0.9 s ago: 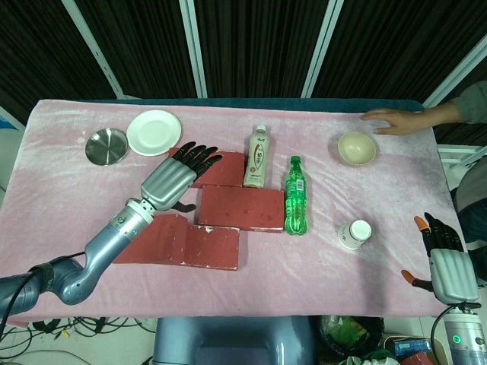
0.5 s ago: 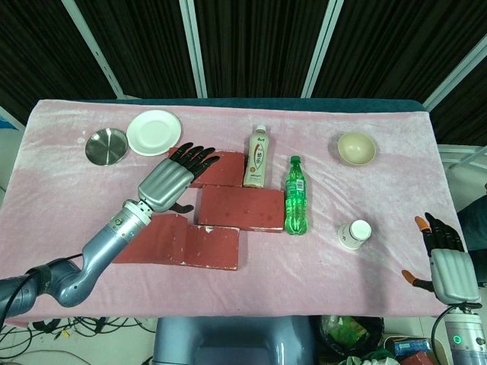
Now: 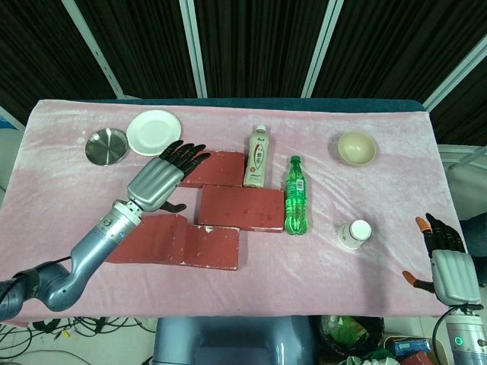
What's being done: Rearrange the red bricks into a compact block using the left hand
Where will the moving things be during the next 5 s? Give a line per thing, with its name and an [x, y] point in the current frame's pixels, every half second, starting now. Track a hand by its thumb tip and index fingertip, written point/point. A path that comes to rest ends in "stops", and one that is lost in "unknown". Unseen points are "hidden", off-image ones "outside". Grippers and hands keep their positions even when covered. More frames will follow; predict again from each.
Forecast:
red brick: [144, 239] [144, 239] [144, 239] [144, 239] [144, 239] [144, 239] [144, 238] [145, 236] [145, 204] [153, 190] [150, 194]
left robot hand: [186, 206]/[211, 154] [143, 210]/[161, 153] [102, 252]/[120, 197] [97, 273]/[116, 221] [114, 267]/[134, 216] [129, 263]/[149, 212] [133, 262]/[153, 211] [136, 259]/[157, 210] [133, 228]/[151, 178] [142, 213]/[163, 165] [141, 215]/[162, 170]

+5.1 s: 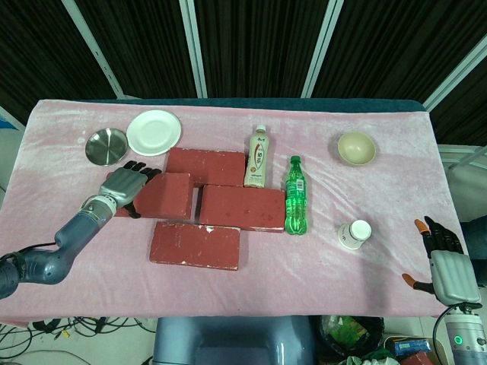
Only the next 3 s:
red brick: [149, 195] [148, 198] [153, 200] [160, 200] stops
left robot hand: [141, 216]/[161, 171] [140, 219]/[161, 174] [145, 220]/[167, 176] [151, 220]/[173, 176] [153, 222]/[175, 178] [154, 223]/[174, 178] [159, 222]/[179, 176]

